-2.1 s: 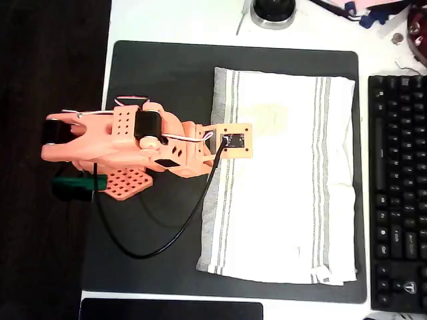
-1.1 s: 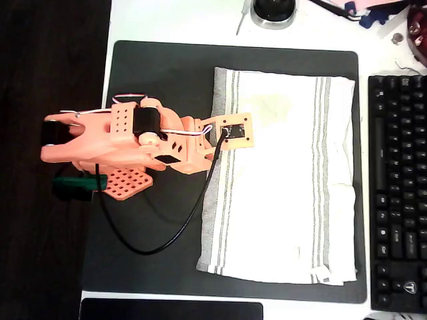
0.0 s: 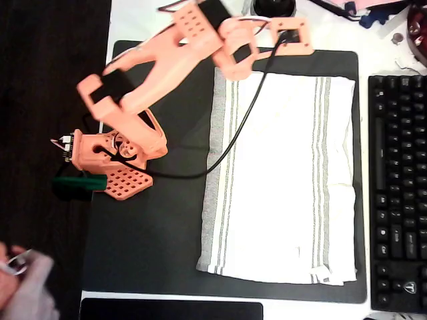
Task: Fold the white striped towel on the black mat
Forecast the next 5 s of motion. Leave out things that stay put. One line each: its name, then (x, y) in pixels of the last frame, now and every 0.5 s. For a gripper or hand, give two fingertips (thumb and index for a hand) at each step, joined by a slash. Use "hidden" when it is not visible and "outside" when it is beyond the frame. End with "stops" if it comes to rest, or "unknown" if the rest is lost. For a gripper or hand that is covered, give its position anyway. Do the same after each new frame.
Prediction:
white striped towel: (280, 176) (280, 176) (280, 176) (280, 176) (279, 176) (278, 171) (279, 165) (280, 183) (279, 205) (277, 213) (277, 213)
orange robot gripper: (264, 69)/(264, 48) (282, 64)/(286, 39) (284, 79)/(292, 53) (281, 87)/(287, 69) (278, 84)/(281, 77) (279, 71)/(281, 64) (299, 70)/(301, 63) (312, 129)/(315, 123) (300, 209)/(303, 203) (279, 237)/(283, 229) (262, 196)/(267, 181)
human hand: (3, 294)/(16, 249) (41, 277)/(77, 225) (62, 276)/(101, 231) (67, 276)/(108, 240) (61, 274)/(100, 241) (38, 277)/(78, 234) outside outside outside outside outside

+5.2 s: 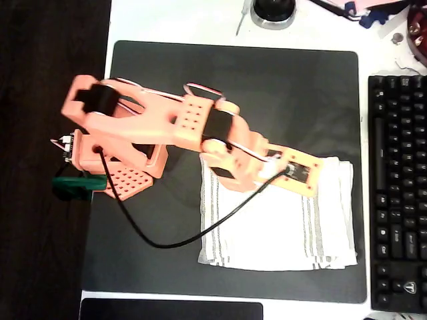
white striped towel: (277, 213) (277, 213) (278, 214) (274, 213) (270, 212) (278, 212) (291, 212) (304, 213) stops
orange robot gripper: (255, 179)/(261, 162) (216, 202)/(230, 187) (197, 217)/(210, 206) (199, 214)/(204, 210) (203, 207)/(207, 203) (231, 204)/(235, 200) (271, 208)/(275, 204) (310, 212)/(315, 208) (328, 201)/(335, 192) (331, 183)/(341, 170) (332, 179)/(340, 170)

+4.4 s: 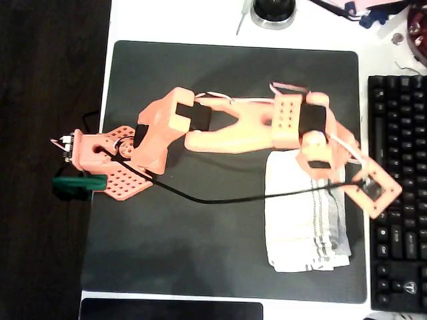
orange robot gripper: (330, 183)/(341, 170) (332, 180)/(340, 170) (334, 177)/(339, 169) (340, 173)/(343, 168) (335, 221)/(339, 216) (325, 243)/(329, 238) (295, 215)/(299, 210) (260, 178)/(262, 173) (225, 141)/(226, 135) (208, 151)/(209, 145) (207, 154)/(207, 149)

